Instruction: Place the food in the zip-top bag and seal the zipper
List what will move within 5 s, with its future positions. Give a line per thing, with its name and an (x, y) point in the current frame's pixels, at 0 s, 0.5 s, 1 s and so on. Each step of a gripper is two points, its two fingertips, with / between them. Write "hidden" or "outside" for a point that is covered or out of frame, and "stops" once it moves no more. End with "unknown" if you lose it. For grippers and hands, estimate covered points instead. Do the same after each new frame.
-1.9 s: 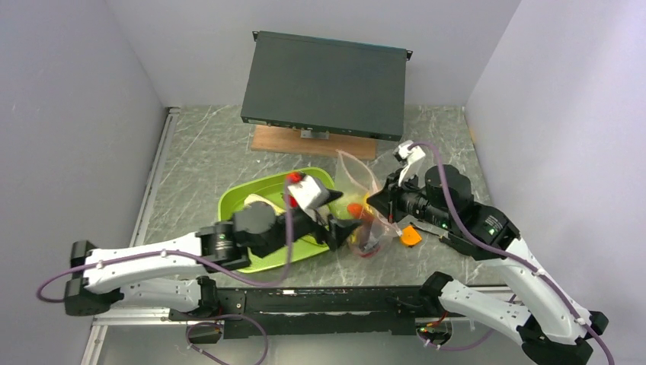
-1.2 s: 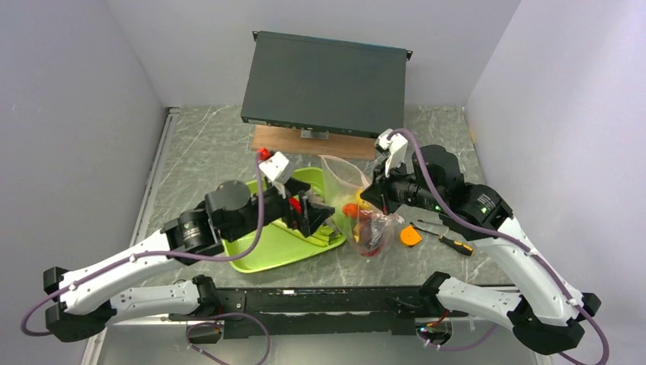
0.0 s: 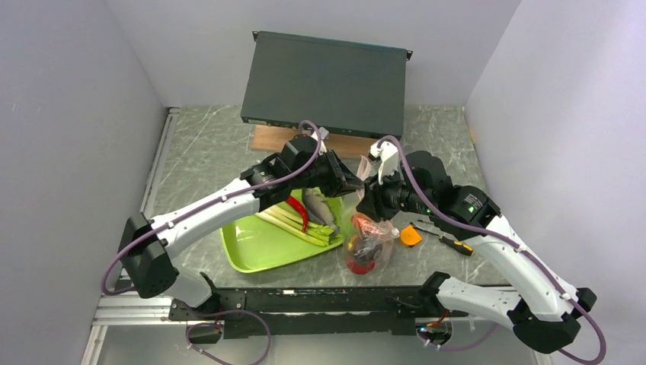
clear zip-top bag with food: (366, 224) (370, 218) (371, 217) (370, 220) (368, 224) (370, 231) (371, 232) (374, 231) (376, 235) (375, 244) (375, 253)
robot's left gripper: (363, 187)/(365, 185) (380, 182)/(380, 182) (375, 189)/(375, 189) (376, 198)/(376, 198) (376, 199)/(376, 199) (372, 186)/(378, 196) (320, 204)/(337, 229) (347, 219)/(377, 242) (355, 226)/(365, 233) (360, 244)/(360, 244) (365, 249)/(365, 249)
robot's right gripper: (357, 208)/(364, 202) (359, 202)/(386, 188) (385, 196)/(411, 172) (386, 207)/(397, 173) (382, 194)/(383, 184) (388, 195)/(388, 195) (391, 193)/(391, 193) (392, 190)/(392, 189) (392, 192)/(393, 189) (385, 231)/(394, 196) (375, 243)/(373, 215)

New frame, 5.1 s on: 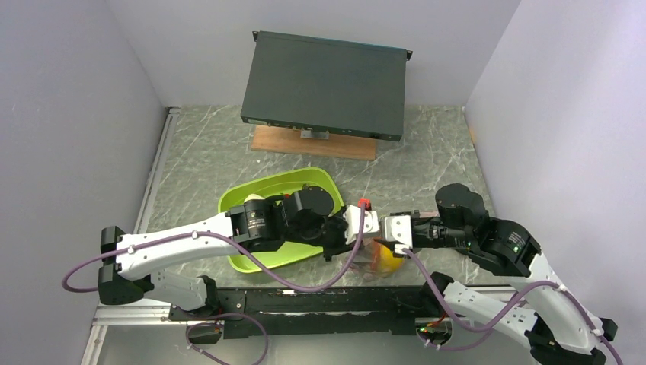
clear zip-top bag with food: (376, 254) (373, 251) (372, 247) (371, 247) (372, 245) (373, 247) (374, 250) (374, 250) (372, 252) (359, 256) (356, 257)
robot's left gripper: (364, 247)/(364, 247) (335, 213)/(347, 238) (325, 222)/(337, 249) (335, 218)/(348, 242) (344, 226)/(344, 227) (348, 229)/(348, 229) (349, 229)/(349, 229) (349, 230)/(349, 230) (341, 228)/(341, 228) (323, 219)/(323, 219) (318, 217)/(318, 217)
robot's right gripper: (374, 237)/(373, 225) (373, 226)/(373, 226) (374, 219)/(374, 218) (375, 219)/(375, 219) (370, 228)/(373, 212) (350, 240)/(356, 203) (344, 232)/(344, 213) (342, 230)/(341, 222) (351, 226)/(351, 226) (393, 229)/(393, 228) (421, 238)/(422, 238)

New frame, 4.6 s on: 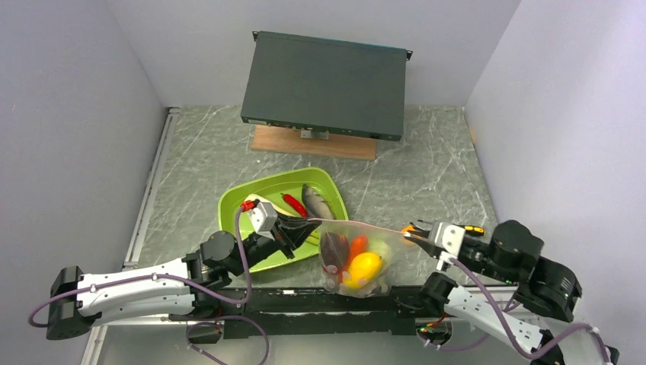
clear zip-top bag with food: (356, 257) (355, 257) (354, 256) (354, 257) (356, 260) (357, 265) (357, 268) (368, 260) (382, 242) (380, 228) (378, 218)
robot's left gripper: (320, 218)/(320, 218) (320, 217)/(320, 217) (323, 214)/(323, 214) (331, 226)/(331, 226) (336, 233)/(336, 233) (338, 240)/(338, 240) (339, 241)/(339, 241) (310, 206)/(324, 228) (286, 204)/(301, 222) (279, 210)/(294, 228) (274, 207)/(291, 224)
robot's right gripper: (406, 232)/(407, 231) (420, 245)/(425, 233) (373, 238)/(383, 203) (344, 242)/(344, 213) (342, 237)/(343, 206) (342, 243)/(340, 226) (345, 239)/(345, 238) (370, 206)/(371, 205) (399, 177)/(399, 177) (384, 158)/(384, 158) (366, 163)/(395, 151)

